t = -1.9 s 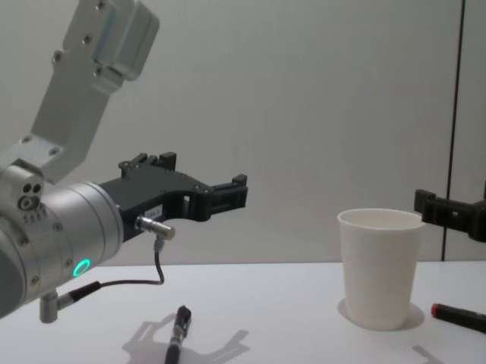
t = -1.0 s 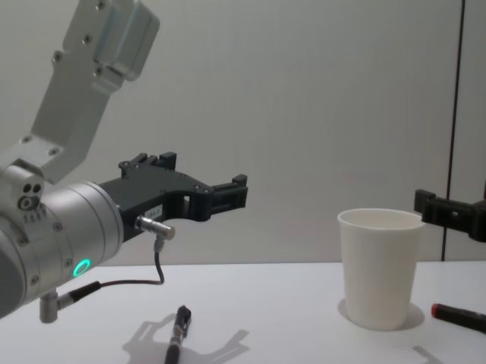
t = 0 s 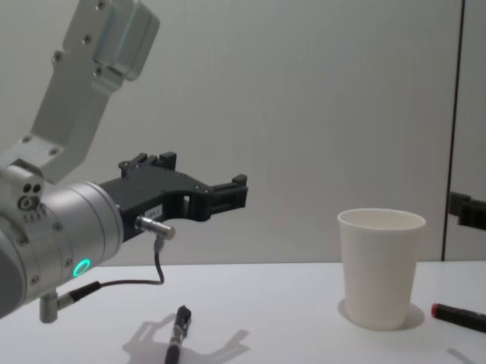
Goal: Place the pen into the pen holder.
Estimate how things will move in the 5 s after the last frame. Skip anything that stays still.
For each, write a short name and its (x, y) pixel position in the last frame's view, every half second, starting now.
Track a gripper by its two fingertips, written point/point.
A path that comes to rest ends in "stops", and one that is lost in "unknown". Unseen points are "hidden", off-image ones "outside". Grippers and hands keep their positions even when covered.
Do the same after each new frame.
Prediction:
right gripper: (453, 202)/(484, 193) outside outside outside outside outside outside (468, 332)/(484, 313) (465, 334)/(484, 315) (462, 334)/(484, 315) (461, 328)/(484, 309)

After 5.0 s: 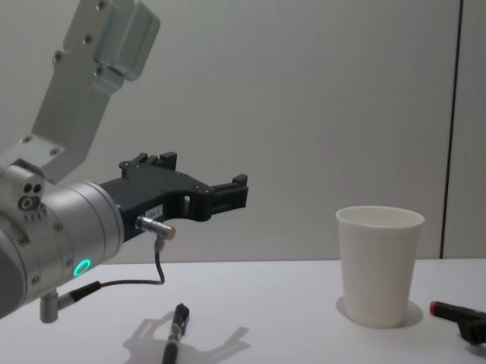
black marker with red ends: (477, 321) (477, 321) (477, 321) (477, 321) (477, 321) (477, 321) (482, 321) (481, 307) (477, 262) (474, 204) (456, 172)
right gripper: (461, 328)/(484, 309) (463, 323)/(484, 305) (473, 328)/(484, 310) (473, 333)/(484, 314) (472, 334)/(484, 315) (481, 331)/(484, 318) outside (483, 304)/(484, 297) (478, 268)/(484, 260) (471, 207)/(481, 199) (449, 173)/(462, 165)

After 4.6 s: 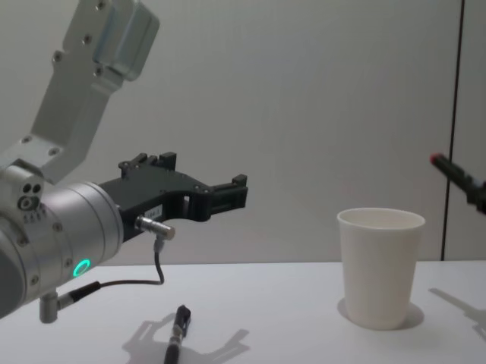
black marker with red ends: (474, 192) (451, 167) (429, 143) (406, 118) (383, 135) (359, 152) (359, 188) (360, 225) (360, 247) stops
white paper cup: (380, 268) (380, 268) (380, 268) (380, 268) (380, 268) (380, 268) (375, 267) (370, 267) stops
right gripper: (469, 195)/(481, 187) (444, 168)/(457, 160) (418, 140)/(433, 132) (393, 113)/(409, 105) (369, 130)/(386, 122) (346, 148)/(362, 140) (338, 150)/(368, 138) (329, 153)/(374, 137) (333, 147)/(388, 132) (353, 142)/(410, 130) (371, 158)/(431, 147)

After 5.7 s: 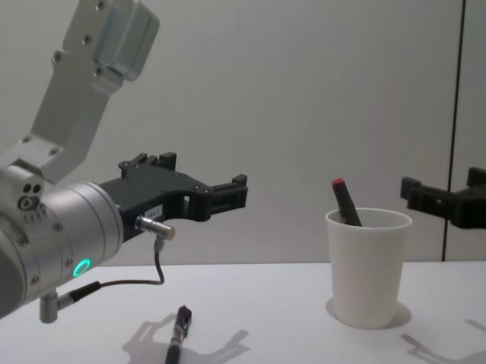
left gripper: (171, 161)/(242, 184) (172, 162)/(243, 184) (173, 163)/(244, 185) (171, 172)/(240, 193) (155, 202)/(226, 219) (143, 235)/(216, 249) (142, 265)/(217, 278) (146, 289)/(221, 302) (148, 308)/(221, 320) (146, 320)/(220, 329) (148, 328)/(222, 338)
right gripper: (405, 187)/(471, 177) (410, 192)/(477, 182) (416, 197)/(483, 187) stops

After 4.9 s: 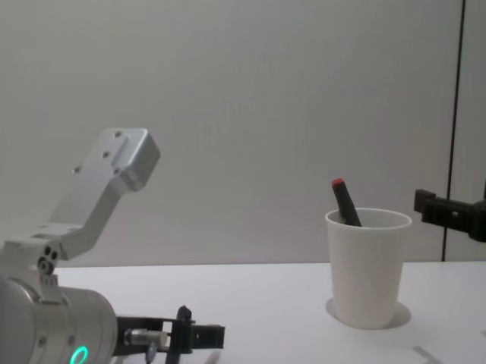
black ballpoint pen: (177, 340) (177, 340) (177, 340) (177, 340) (180, 341) (183, 334) (183, 285) (179, 224) (198, 182) (248, 170) (282, 167)
left gripper: (147, 327)/(221, 337) (152, 335)/(225, 345) (160, 338)/(216, 346) (170, 340)/(204, 345) (178, 342)/(194, 345) (182, 331)/(195, 335) (183, 279)/(194, 283) (182, 216)/(191, 219) (200, 174)/(208, 177) (244, 163)/(258, 167) (275, 161)/(292, 165)

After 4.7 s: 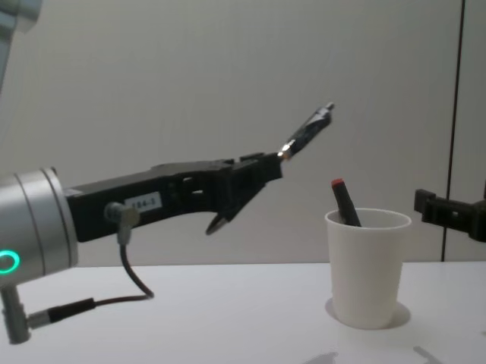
black ballpoint pen: (270, 168) (290, 167) (306, 165) stops
left gripper: (264, 162)/(280, 165) (283, 160)/(299, 165) (299, 159)/(315, 165) stops
right gripper: (418, 199)/(484, 190) (414, 196)/(482, 185) (407, 187)/(475, 178) (396, 159)/(459, 162) (396, 124)/(448, 154) (384, 114)/(429, 161) (361, 119)/(405, 175) (336, 118)/(382, 176) (320, 112)/(367, 171) (306, 111)/(352, 171) (301, 117)/(341, 168)

